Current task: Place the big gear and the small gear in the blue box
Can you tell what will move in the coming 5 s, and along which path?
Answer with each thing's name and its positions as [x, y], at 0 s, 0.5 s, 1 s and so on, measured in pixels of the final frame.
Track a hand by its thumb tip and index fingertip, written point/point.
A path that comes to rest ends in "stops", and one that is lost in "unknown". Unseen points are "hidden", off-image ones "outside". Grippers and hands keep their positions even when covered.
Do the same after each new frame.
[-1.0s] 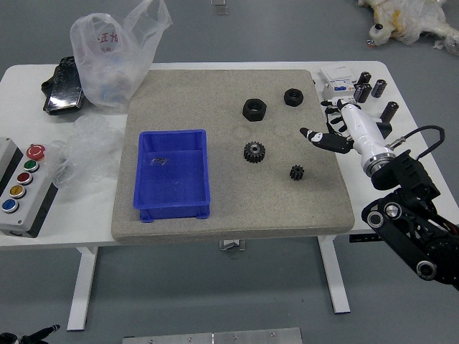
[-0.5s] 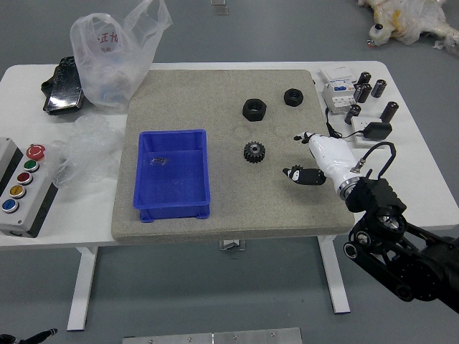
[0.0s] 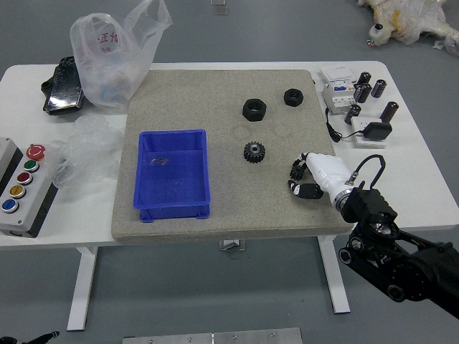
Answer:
small black gear: [296, 173] [254, 158] [192, 160] [185, 184] [199, 182] [199, 182] [199, 182] [199, 182] [199, 182] hidden [196, 182]
big black gear: [254, 152] [254, 152] [254, 152] [254, 152] [254, 152] [254, 152] [254, 152] [243, 141] [200, 142] [161, 172] [153, 178]
right robot hand: [290, 182]/[295, 166] [252, 169]/[251, 151] [194, 170]/[187, 147] [187, 178]/[178, 140] [210, 148]/[213, 98] [235, 164]/[239, 126] [246, 168]/[248, 141] [239, 153]/[236, 130] [201, 155]/[194, 127] [178, 167]/[171, 137] [200, 134]/[201, 98]
left robot hand: [58, 333]/[9, 338] [58, 336]/[9, 340] [55, 343]/[7, 338] outside outside outside outside outside outside outside outside

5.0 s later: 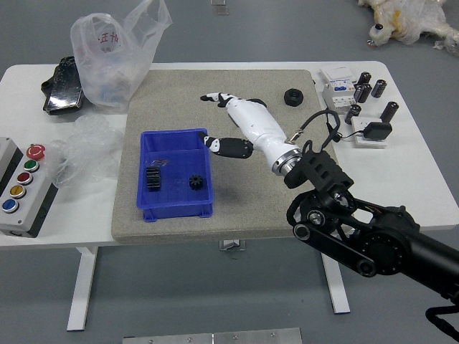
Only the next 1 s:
right robot hand: [200, 134]/[201, 98] [295, 105]/[300, 84] [354, 82]/[358, 75]

